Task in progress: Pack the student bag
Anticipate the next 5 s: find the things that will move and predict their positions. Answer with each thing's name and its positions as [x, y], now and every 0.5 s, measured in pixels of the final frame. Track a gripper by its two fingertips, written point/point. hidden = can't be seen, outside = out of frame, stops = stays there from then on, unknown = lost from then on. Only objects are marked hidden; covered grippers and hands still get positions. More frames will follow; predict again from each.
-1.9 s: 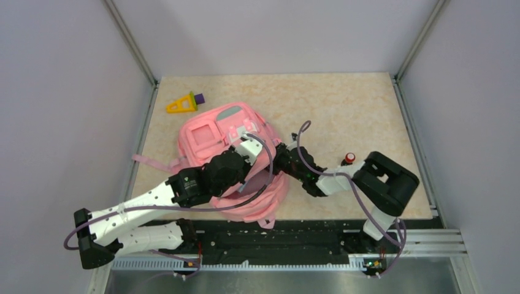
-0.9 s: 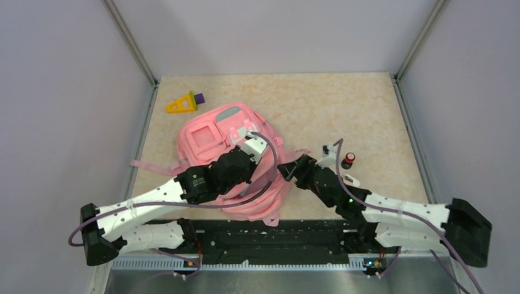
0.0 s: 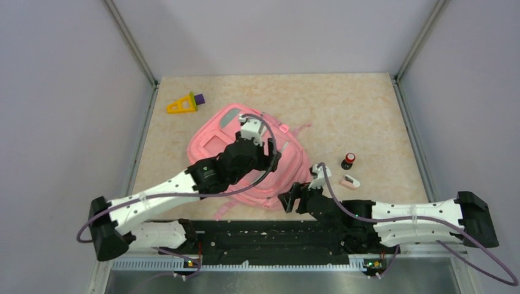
pink backpack: [250, 155] [253, 156] [253, 156] [252, 155] [250, 151] [247, 149] [247, 148] stops
robot's left gripper: [260, 149]/[280, 153] [206, 171]/[227, 165] [209, 180]/[226, 173] [219, 173]/[222, 171] [218, 165]/[218, 165] [216, 159]/[216, 159] [208, 152]/[215, 151] [207, 144]/[229, 143] [219, 147]/[241, 149] [222, 150]/[244, 153] [245, 155]/[264, 166]
robot's right gripper: [280, 194]/[296, 191] [257, 201]/[272, 197] [261, 203]/[272, 200] [268, 200]/[268, 200] [276, 192]/[276, 192] [292, 169]/[292, 169] [300, 152]/[300, 152] [276, 179]/[289, 169] [273, 185]/[286, 175] [277, 178]/[284, 172] [290, 167]/[290, 167]

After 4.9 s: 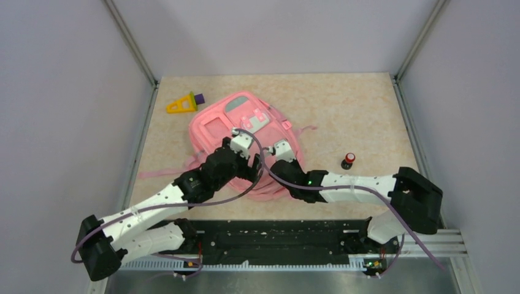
pink backpack: [245, 145] [244, 145] [244, 145] [244, 145] [238, 150] [235, 152] [234, 152] [236, 148] stops
robot's left gripper: [242, 153]/[261, 164] [263, 160]/[280, 175] [272, 163]/[278, 168] [272, 167]/[272, 167] [255, 175]/[255, 175] [248, 176]/[248, 176] [248, 176]/[248, 176] [242, 173]/[242, 173] [252, 172]/[261, 177] [272, 165]/[279, 171] [273, 167]/[274, 168]
robot's right gripper: [289, 167]/[289, 167] [296, 164]/[296, 164] [298, 162]/[298, 162] [303, 150]/[303, 150] [287, 157]/[296, 152] [273, 174]/[282, 164] [274, 175]/[275, 174] [288, 169]/[288, 169] [293, 162]/[293, 162] stops

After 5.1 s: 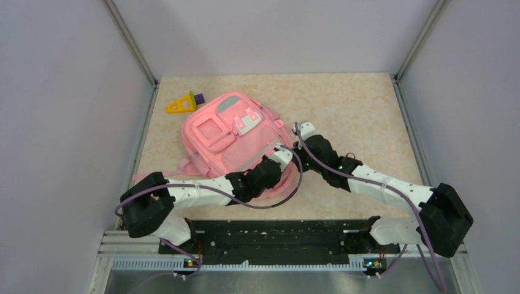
pink backpack: [239, 145] [236, 147] [233, 153] [229, 157] [229, 157] [229, 157] [227, 157] [226, 158] stops
robot's left gripper: [274, 168]/[274, 168] [268, 171]/[268, 171] [250, 180]/[250, 180] [242, 183]/[242, 183] [241, 184]/[241, 184] [241, 185]/[241, 185] [241, 184]/[241, 184] [241, 184]/[241, 184] [242, 185]/[242, 185] [235, 183]/[246, 186] [211, 166]/[233, 162]
robot's right gripper: [293, 158]/[294, 158] [298, 155]/[298, 155] [294, 143]/[294, 143] [282, 145]/[289, 143] [275, 158]/[280, 159] [273, 162]/[274, 162] [273, 155]/[273, 155] [271, 148]/[271, 148] [264, 132]/[264, 132] [253, 123]/[264, 122] [249, 133]/[260, 126]

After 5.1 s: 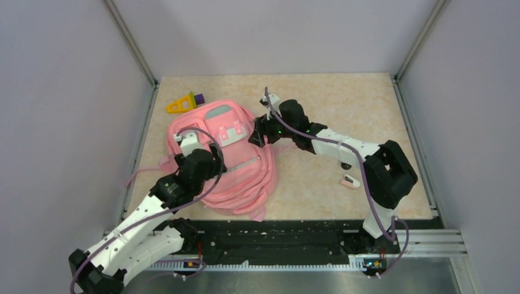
pink backpack: [223, 158] [225, 156] [233, 155] [241, 156] [242, 157] [242, 157] [246, 158] [254, 157] [259, 157] [261, 157] [266, 157]
robot's left gripper: [199, 166]/[221, 159] [196, 174]/[204, 169] [207, 156]/[207, 156] [208, 155]/[208, 155] [208, 155]/[208, 155] [208, 154]/[208, 154] [212, 158]/[212, 158] [226, 160]/[226, 160] [229, 163]/[238, 158] [229, 158]/[238, 156] [241, 162]/[241, 162]
robot's right gripper: [249, 140]/[259, 133] [249, 155]/[249, 154] [256, 173]/[262, 168] [268, 200]/[272, 193] [263, 192]/[270, 182] [265, 188]/[266, 185] [268, 189]/[268, 189] [259, 193]/[259, 193] [257, 190]/[258, 190] [261, 186]/[261, 186] [263, 192]/[263, 192]

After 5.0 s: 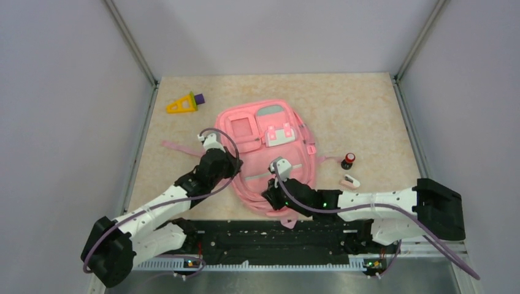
robot's left gripper: [242, 162]/[242, 162] [247, 164]/[247, 164] [246, 168]/[246, 168] [228, 167]/[244, 163] [244, 147]/[263, 155] [265, 161]/[279, 179] [273, 173]/[283, 194] [273, 177]/[280, 191] [272, 174]/[280, 188] [275, 177]/[276, 177] [270, 158]/[271, 158]
robot's right gripper: [263, 193]/[263, 192] [257, 192]/[258, 192] [248, 187]/[248, 187] [238, 189]/[255, 172] [284, 149]/[308, 143] [320, 151]/[343, 152] [318, 157]/[341, 159] [317, 158]/[340, 159] [316, 158]/[339, 159] [323, 158]/[347, 159] [347, 152]/[370, 159]

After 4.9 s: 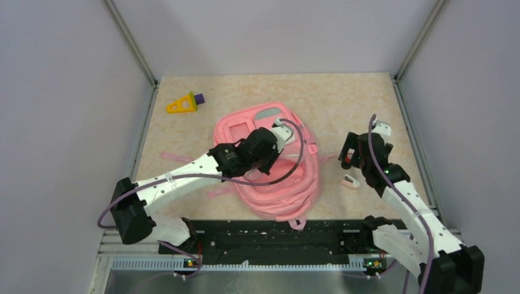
small black bottle with red cap: [348, 161] [348, 161] hidden hidden [305, 151] [272, 161] [274, 164] hidden hidden hidden [268, 171]
robot's left gripper: [272, 160]/[272, 161] [265, 156]/[265, 157] [265, 156]/[265, 156] [264, 155]/[264, 155] [261, 151]/[261, 151] [258, 148]/[258, 148] [264, 152]/[264, 152] stops
robot's right gripper: [345, 151]/[369, 158] [342, 157]/[361, 163] [339, 163]/[350, 166] [341, 162]/[349, 165] [298, 152]/[306, 150] [267, 164]/[275, 160] [272, 166]/[280, 163] [271, 151]/[280, 150] [261, 158]/[283, 151] [268, 170]/[291, 159] [262, 186]/[278, 169]

